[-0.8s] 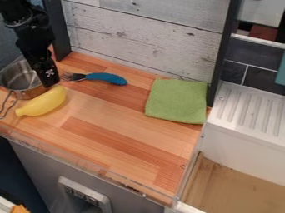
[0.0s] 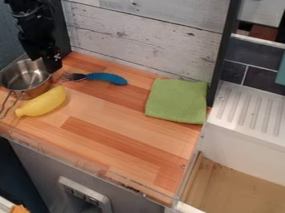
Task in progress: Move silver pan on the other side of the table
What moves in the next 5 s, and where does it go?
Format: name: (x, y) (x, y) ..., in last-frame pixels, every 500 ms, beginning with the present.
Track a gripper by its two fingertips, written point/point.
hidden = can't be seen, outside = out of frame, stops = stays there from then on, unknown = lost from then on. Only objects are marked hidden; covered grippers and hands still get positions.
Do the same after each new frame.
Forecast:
silver pan: (24, 80) (24, 80) (24, 81) (22, 80) (20, 79) (15, 72) (7, 49) (53, 73) (99, 110) (122, 131) (130, 137)
black robot gripper: (35, 59)/(54, 71) (26, 66)/(47, 78) (28, 78)/(49, 87) (35, 85)/(45, 90) (37, 85)/(43, 89) (33, 77)/(39, 81) (24, 50)/(30, 53) (71, 81)/(77, 84) (115, 123)/(120, 127) (135, 148)/(140, 153) (139, 152)/(146, 162)

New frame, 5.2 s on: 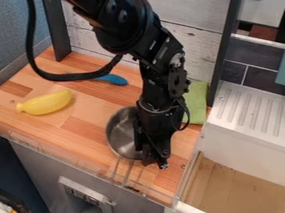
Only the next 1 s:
black robot gripper: (138, 149)/(149, 164) (132, 122)/(146, 144) (126, 95)/(142, 125)

